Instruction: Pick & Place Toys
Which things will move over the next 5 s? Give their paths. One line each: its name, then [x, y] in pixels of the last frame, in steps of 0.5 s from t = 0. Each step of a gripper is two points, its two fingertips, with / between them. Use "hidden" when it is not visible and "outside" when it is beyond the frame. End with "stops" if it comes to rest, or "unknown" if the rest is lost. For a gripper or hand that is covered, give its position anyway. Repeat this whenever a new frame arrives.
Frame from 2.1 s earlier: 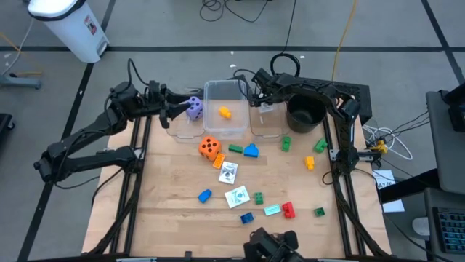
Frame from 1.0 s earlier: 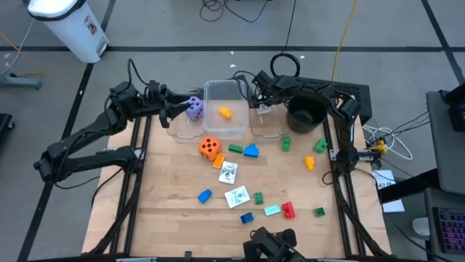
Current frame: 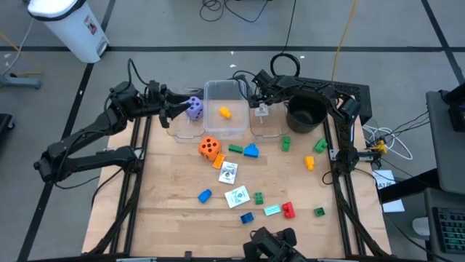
robot's left gripper: [190, 98]/[191, 105] [190, 98]/[191, 104] [191, 100]/[191, 106] [192, 108]/[192, 114] [192, 108]/[192, 114] [192, 108]/[192, 114] [192, 108]/[192, 114] [192, 108]/[192, 114] [192, 108]/[192, 114] [191, 113]/[192, 119] [195, 126]/[196, 130]
robot's right gripper: [255, 104]/[268, 102] [255, 92]/[268, 90] [242, 90]/[254, 87] [252, 107]/[265, 102] [265, 112]/[280, 109] [272, 113]/[281, 111] [280, 121]/[288, 119] [285, 122]/[293, 120] [282, 113]/[290, 111] [265, 107]/[270, 103] [268, 146]/[270, 139]

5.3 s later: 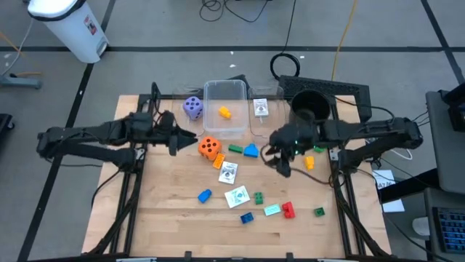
robot's left gripper: [198, 137]/[200, 141] [205, 161]/[209, 166] [209, 167]/[213, 174] [207, 173]/[211, 180] [202, 189]/[208, 194] [195, 192]/[201, 198] [196, 185]/[202, 191] [210, 195]/[213, 200] [214, 170]/[214, 181] [209, 180]/[215, 190] [206, 185]/[213, 193]
robot's right gripper: [264, 164]/[265, 156] [253, 172]/[253, 165] [250, 165]/[250, 159] [248, 161]/[248, 154] [250, 164]/[251, 157] [252, 162]/[253, 155] [252, 162]/[253, 155] [252, 162]/[253, 155] [253, 163]/[254, 156] stops

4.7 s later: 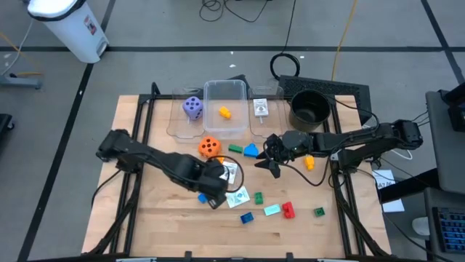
blue toy block: [205, 196] [205, 196] [205, 196] hidden hidden hidden [209, 172] [214, 158] [224, 156] [228, 155] [229, 152]
robot's left gripper: [206, 180]/[213, 189] [200, 184]/[208, 191] [196, 190]/[205, 198] [194, 191]/[206, 202] [193, 193]/[204, 203] [195, 196]/[203, 204] [202, 180]/[207, 184] [211, 154]/[213, 159] [227, 162]/[228, 168] [228, 156]/[229, 162] [230, 154]/[231, 160]
robot's right gripper: [254, 165]/[256, 158] [254, 165]/[256, 159] [254, 165]/[256, 159] [254, 165]/[256, 159] [254, 165]/[256, 159] [254, 165]/[256, 159] [252, 164]/[252, 158] [245, 150]/[243, 142] [232, 145]/[230, 138] [231, 153]/[227, 147] [229, 152]/[227, 146]

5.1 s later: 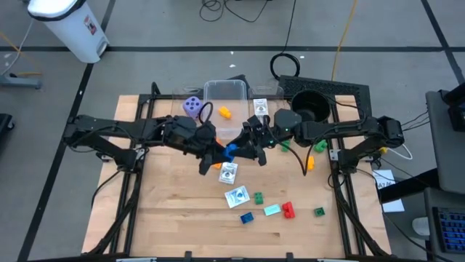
blue toy block: [230, 151] [228, 151] [229, 130] [219, 98] [217, 95] [220, 103] [221, 110] [220, 115] stops
robot's left gripper: [230, 154]/[231, 160] [230, 153]/[231, 162] [224, 123]/[225, 134] [203, 86]/[204, 98] [200, 92]/[199, 105] [205, 100]/[206, 112] [211, 105]/[213, 117] [211, 104]/[213, 117] [210, 113]/[212, 125] [222, 141]/[225, 154] [224, 150]/[226, 163]
robot's right gripper: [229, 152]/[227, 146] [229, 151]/[227, 146] [231, 128]/[229, 123] [220, 94]/[221, 89] [213, 95]/[216, 92] [216, 105]/[218, 101] [218, 103]/[221, 99] [217, 94]/[221, 89] [227, 88]/[230, 82] [233, 128]/[236, 122] [270, 154]/[273, 147]

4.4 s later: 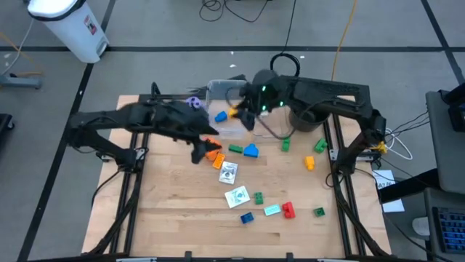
yellow toy block: [310, 163] [310, 163] [310, 163] [310, 163] [310, 163] [310, 163] [310, 163] [302, 160] [284, 153] [268, 146] [261, 137]
robot's left gripper: [219, 135]/[222, 148] [224, 150]/[226, 164] [226, 146]/[228, 159] [226, 144]/[228, 158] [226, 144]/[228, 158] [226, 146]/[228, 159] [226, 147]/[228, 160] [226, 146]/[227, 160] [226, 144]/[228, 158] [226, 144]/[228, 158] [239, 137]/[239, 153]
robot's right gripper: [232, 118]/[234, 111] [263, 153]/[265, 146] [300, 153]/[306, 150] [312, 153]/[320, 151] [311, 157]/[318, 154] [309, 156]/[316, 152] [310, 162]/[321, 156] [303, 167]/[314, 163] [303, 165]/[311, 163] [261, 140]/[262, 140] [260, 136]/[258, 137]

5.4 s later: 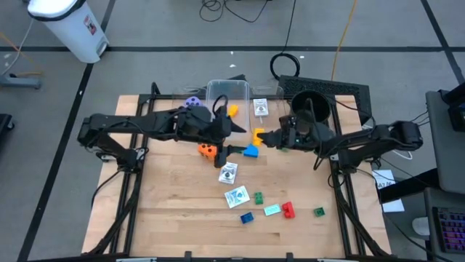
yellow toy block: [258, 137] [249, 140] [249, 139] [249, 138] [249, 139] [248, 139] [247, 141] [242, 149] [246, 195] [259, 219] [259, 220]
dark blue toy brick: [247, 218] [247, 218] [247, 218] [247, 218] [247, 218] [247, 218] [247, 218] [247, 218] [247, 220] [246, 246] [246, 246]
robot's left gripper: [247, 131]/[248, 147] [250, 129]/[251, 146] [250, 133]/[250, 150] [250, 130]/[251, 146] [250, 135]/[251, 145] [250, 135]/[251, 145] [250, 135]/[251, 145] [245, 123]/[246, 133] [237, 114]/[237, 115] [236, 110]/[238, 117] [229, 109]/[234, 122]
robot's right gripper: [257, 135]/[254, 136] [249, 138]/[246, 139] [249, 137]/[245, 138] [249, 136]/[245, 137] [248, 137]/[245, 138] [248, 137]/[245, 138] [249, 136]/[245, 138] [250, 126]/[244, 128] [250, 117]/[246, 118] [250, 131]/[245, 130] [261, 138]/[253, 134]

